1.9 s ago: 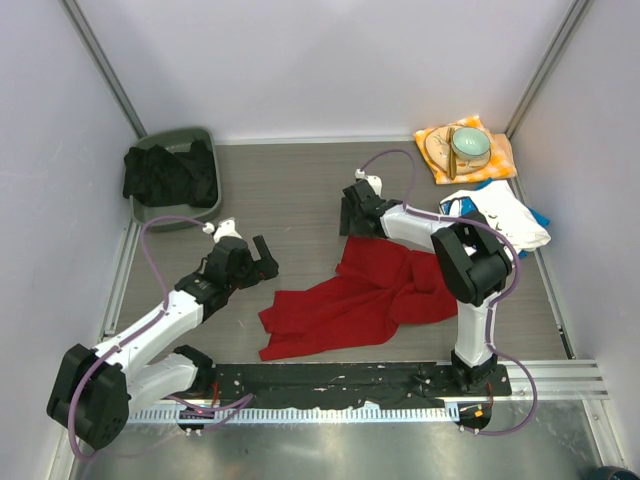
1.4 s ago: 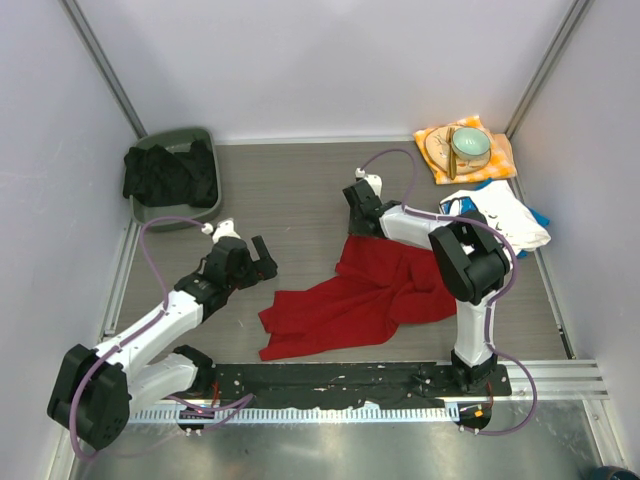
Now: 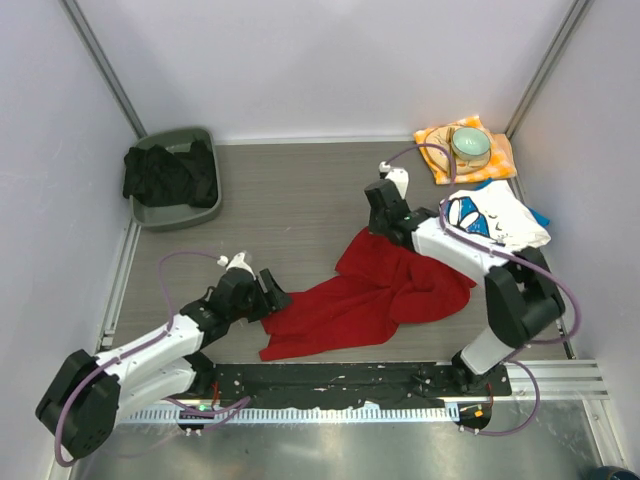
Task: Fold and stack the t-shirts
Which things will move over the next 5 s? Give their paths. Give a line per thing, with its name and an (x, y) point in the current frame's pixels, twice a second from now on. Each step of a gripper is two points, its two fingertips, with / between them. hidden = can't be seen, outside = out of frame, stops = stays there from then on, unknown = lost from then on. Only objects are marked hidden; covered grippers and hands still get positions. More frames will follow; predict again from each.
red t-shirt: (369, 297) (371, 296) (371, 296) (371, 297) (371, 297) (371, 297) (371, 297) (369, 294) (359, 268) (346, 231) (350, 275)
robot's left gripper: (272, 307)/(290, 299) (240, 310)/(264, 299) (243, 318)/(263, 309) (258, 311)/(274, 305) (252, 319)/(265, 313) (252, 319)/(265, 313) (261, 311)/(265, 309) (258, 310)/(258, 310) (220, 218)/(220, 218) (150, 193)/(150, 193) (122, 188)/(122, 188)
robot's right gripper: (378, 222)/(378, 222) (385, 217)/(385, 217) (385, 223)/(386, 223) (387, 226)/(387, 226) (386, 227)/(386, 227) (386, 228)/(387, 228) (388, 226)/(388, 226) (392, 228)/(392, 228) (405, 151)/(406, 151) (554, 125)/(554, 125) (586, 131)/(586, 131)

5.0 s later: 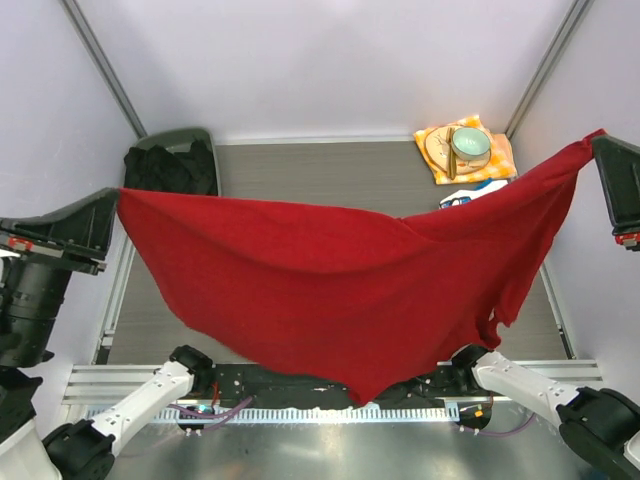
red t-shirt: (350, 280) (338, 290) (325, 284) (325, 251) (326, 231) stops
grey-green plastic bin: (176, 179) (176, 179) (176, 179) (176, 179) (176, 179) (176, 179) (176, 179) (176, 179) (176, 179) (171, 179) (163, 179)
robot's left gripper: (118, 182)/(118, 182) (208, 164)/(208, 164) (236, 163)/(236, 163) (234, 137)/(234, 137) (229, 124)/(229, 124) (205, 142)/(228, 123) (228, 191)/(255, 172) (242, 236)/(269, 220) (254, 202)/(280, 187) (225, 201)/(250, 185) (208, 200)/(232, 182)
robot's right gripper: (590, 126)/(590, 126) (443, 112)/(443, 112) (402, 144)/(403, 144) (402, 108)/(402, 108) (393, 114)/(394, 115) (379, 115)/(407, 125) (364, 165)/(397, 171) (367, 226)/(400, 229) (367, 224)/(400, 227) (366, 221)/(398, 224) (362, 223)/(394, 225)

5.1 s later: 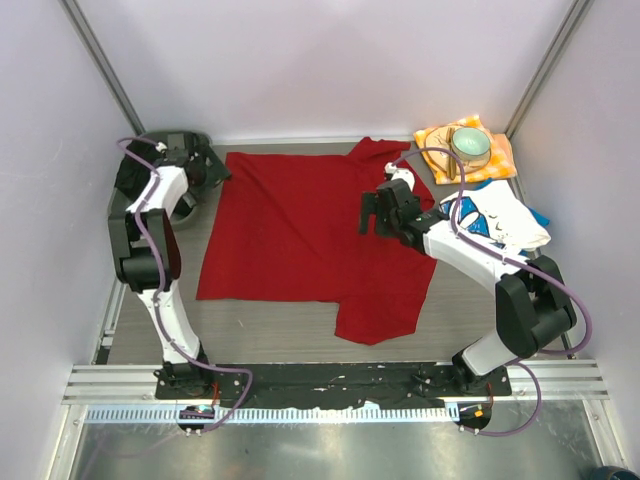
red t-shirt: (324, 234) (324, 230) (323, 226) (323, 222) (322, 216) (322, 212) (323, 223) (323, 234) stops
robot's left gripper: (207, 199)/(230, 179) (237, 234)/(264, 216) (252, 256)/(279, 240) (255, 236)/(281, 220) (246, 222)/(270, 204) (248, 226)/(272, 207) (246, 259)/(271, 241) (243, 272)/(270, 255) (233, 290)/(261, 272) (234, 297)/(262, 279) (236, 296)/(264, 278)
robot's right gripper: (363, 225)/(396, 227) (373, 247)/(407, 249) (375, 267)/(407, 270) (364, 245)/(396, 248) (368, 219)/(399, 225) (371, 223)/(401, 229) (378, 258)/(411, 262) (380, 264)/(415, 268) (375, 294)/(411, 296) (361, 316)/(392, 314) (376, 321)/(393, 320)

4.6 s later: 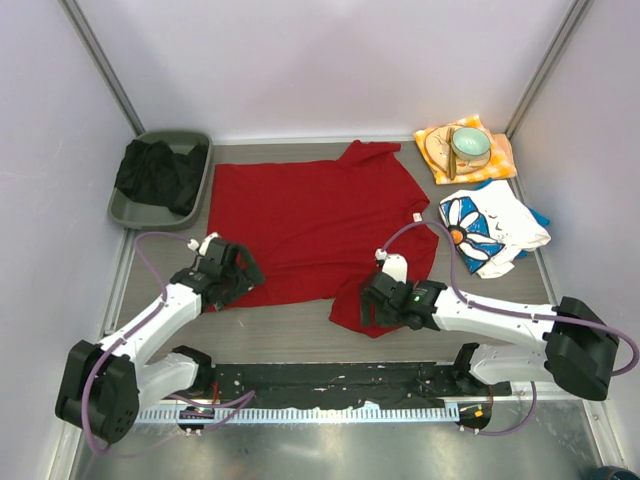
robot's left gripper: (235, 297)/(262, 278) (236, 296)/(264, 278) (238, 297)/(265, 280) (240, 295)/(267, 277) (240, 295)/(268, 279) (239, 296)/(267, 280) (239, 296)/(268, 280) (240, 296)/(268, 279) (242, 294)/(270, 278) (239, 291)/(267, 276) (244, 242)/(274, 227)
robot's right gripper: (365, 318)/(394, 316) (381, 320)/(389, 320) (380, 304)/(380, 304) (365, 304)/(401, 299) (370, 316)/(405, 310) (375, 307)/(411, 302) (390, 302)/(427, 300) (395, 311)/(431, 311) (402, 308)/(434, 307) (414, 310)/(443, 308) (365, 244)/(402, 247)

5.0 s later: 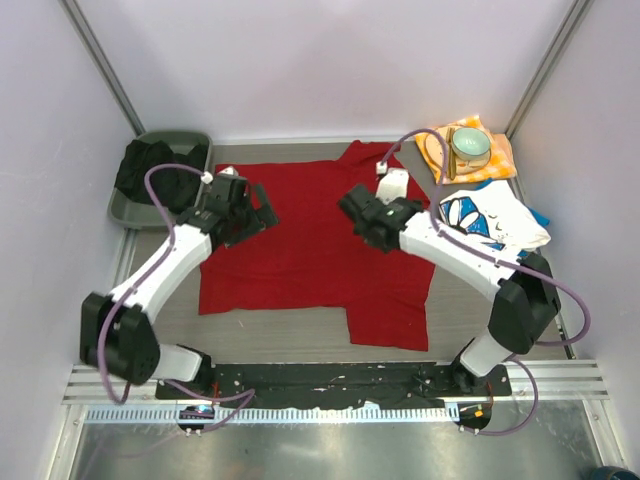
red t-shirt: (326, 241) (326, 241) (326, 241) (324, 235) (321, 229) stops
robot's left gripper: (246, 235)/(276, 220) (239, 220)/(266, 204) (241, 216)/(267, 201) (240, 196)/(266, 182) (232, 200)/(259, 184) (220, 239)/(248, 221) (191, 274)/(214, 250) (193, 303)/(210, 279) (194, 305)/(210, 285) (196, 293)/(203, 284) (204, 273)/(204, 273)
robot's right gripper: (373, 226)/(409, 232) (369, 208)/(401, 213) (368, 205)/(398, 210) (367, 192)/(396, 198) (376, 185)/(407, 192) (368, 220)/(402, 225) (369, 240)/(403, 243) (369, 241)/(403, 244) (370, 245)/(404, 248) (370, 247)/(404, 249) (377, 266)/(411, 270)

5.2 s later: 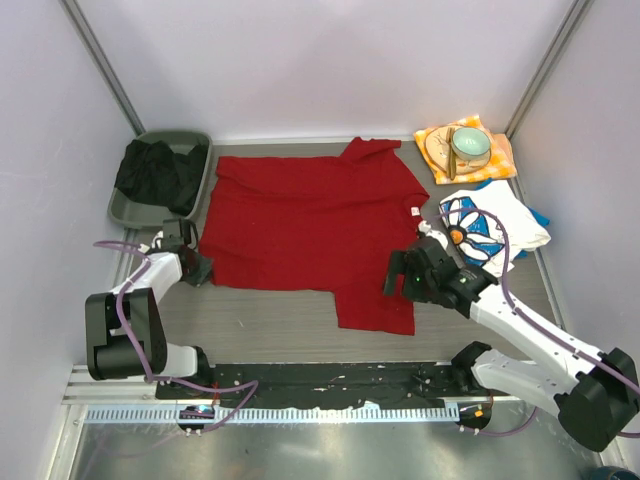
red t-shirt: (321, 229) (321, 229) (321, 229) (321, 229) (323, 229) (325, 226) (328, 224) (329, 225) (328, 220) (327, 214) (327, 213)
robot's left gripper: (209, 276)/(209, 276) (213, 277)/(213, 277) (215, 276)/(215, 276) (216, 276)/(216, 276) (222, 278)/(222, 278) (214, 277)/(214, 277) (211, 288)/(211, 288) (208, 282)/(208, 281) (208, 267)/(209, 267) (211, 250)/(211, 250) (212, 247)/(212, 247)
robot's right gripper: (383, 288)/(416, 294) (396, 327)/(425, 335) (397, 328)/(412, 333) (399, 324)/(402, 325) (410, 319)/(410, 319) (425, 290)/(425, 291) (444, 279)/(444, 279) (450, 276)/(450, 276) (428, 257)/(428, 257) (430, 220)/(430, 220) (435, 220)/(436, 220)

